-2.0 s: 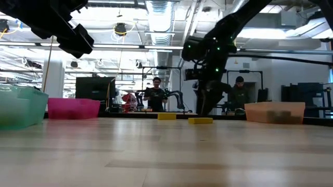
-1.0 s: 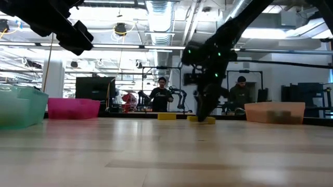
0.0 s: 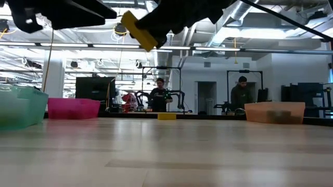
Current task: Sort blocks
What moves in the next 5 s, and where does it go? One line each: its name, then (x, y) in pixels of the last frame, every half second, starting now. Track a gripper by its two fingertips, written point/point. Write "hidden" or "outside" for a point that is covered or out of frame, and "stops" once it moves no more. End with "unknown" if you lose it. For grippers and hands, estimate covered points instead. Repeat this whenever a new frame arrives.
yellow block: (139, 31) (140, 24) (140, 24) (138, 21) (138, 22) (91, 40) (40, 66) (20, 89) (8, 111) (5, 115) (5, 115)
robot's left gripper: (114, 16)/(103, 21) (132, 7)/(125, 14) (131, 11)/(120, 15) (128, 12)/(122, 15) (126, 12)/(122, 14) (99, 26)/(94, 27) (47, 58)/(41, 57) (18, 66)/(11, 66) (16, 81)/(3, 81) (31, 81)/(8, 80) (32, 80)/(8, 77)
robot's right gripper: (137, 27)/(134, 34) (137, 18)/(133, 27) (137, 16)/(133, 24) (135, 14)/(131, 23) (135, 15)/(131, 25) (176, 70)/(170, 79) (269, 103)/(253, 102) outside/(328, 97) outside outside outside

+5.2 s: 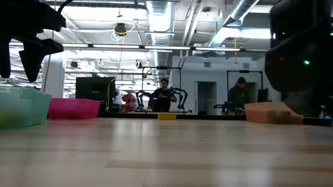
blue block: hidden hidden hidden hidden hidden hidden (307, 125) (278, 125) stops
robot's left gripper: (33, 80)/(8, 77) (35, 79)/(10, 76) (45, 74)/(20, 70) (46, 74)/(20, 70) (48, 73)/(22, 69) (49, 73)/(24, 68) (50, 72)/(24, 68) (50, 72)/(25, 67) (54, 70)/(28, 65) stops
robot's right gripper: outside outside outside outside outside outside (322, 124)/(322, 124) (264, 86)/(264, 86) (301, 101)/(289, 98) (318, 131)/(292, 120) (279, 126)/(262, 115)

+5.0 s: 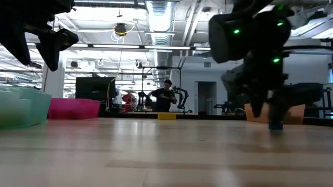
blue block: (276, 125) (276, 125) (276, 125) (276, 125) (273, 124) (267, 113) (259, 96) (258, 86) (272, 88) (276, 106) (277, 111)
robot's left gripper: (54, 69)/(29, 64) (54, 69)/(29, 64) (57, 67)/(32, 61) (58, 66)/(33, 61) (60, 65)/(35, 59) (64, 61)/(38, 55) (71, 60)/(48, 55) (78, 54)/(56, 50) (87, 46)/(65, 42) (89, 43)/(68, 38) (124, 47)/(118, 49)
robot's right gripper: (279, 126)/(262, 115) (266, 115)/(251, 105) (281, 110)/(260, 103) (286, 127)/(264, 119) (276, 129)/(265, 125) (259, 115)/(254, 113) (253, 98)/(251, 95) (247, 85)/(248, 82) (259, 85)/(262, 83) (263, 95)/(271, 90) (239, 80)/(249, 78)

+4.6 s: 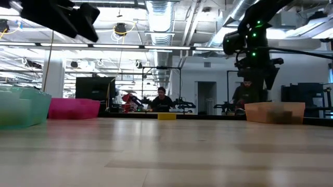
yellow block: (167, 116) (167, 116) (167, 116) (167, 116) (167, 116) (170, 117) (175, 117) (175, 117) (177, 116) (181, 118) (171, 114)
robot's left gripper: (94, 40)/(74, 36) (129, 50)/(125, 51) (146, 82)/(148, 83) (153, 105)/(158, 105) (158, 112)/(162, 114) (157, 114)/(158, 114) (154, 114)/(154, 114) (167, 105)/(170, 105) (166, 113)/(169, 113) (168, 117)/(169, 116) (161, 118)/(161, 118)
robot's right gripper: (261, 95)/(270, 89) (234, 75)/(243, 74) (215, 50)/(220, 54) (223, 44)/(221, 52) (226, 62)/(222, 66) (222, 56)/(218, 62) (220, 52)/(216, 60) (220, 52)/(216, 60) (213, 53)/(211, 60) stops

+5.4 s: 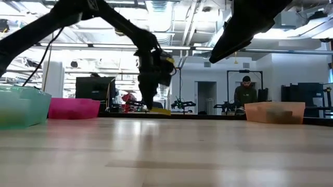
yellow block: (159, 111) (144, 68) (103, 42) (46, 56) (16, 84) (22, 106) (6, 110) hidden hidden hidden hidden
robot's left gripper: (148, 110)/(148, 109) (132, 70)/(131, 68) (95, 36)/(93, 33) (33, 49)/(28, 45) outside (0, 100)/outside outside outside outside (70, 14)/(53, 1) (65, 6)/outside
robot's right gripper: (212, 55)/(211, 61) (215, 58)/(212, 63) (214, 57)/(211, 61) (214, 57)/(211, 61) (212, 55)/(209, 60) (210, 53)/(208, 58) (209, 51)/(207, 58) (207, 52)/(205, 58) (207, 52)/(205, 58) outside/(206, 4) outside

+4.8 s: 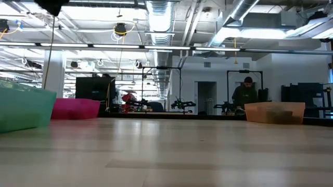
robot's left gripper: outside (65, 5)/outside (77, 28)/(66, 20) (75, 38)/(59, 31) stops
robot's right gripper: outside outside (269, 27)/(256, 38) (267, 30)/(255, 41) (264, 54)/(254, 62) (266, 65)/(256, 71) stops

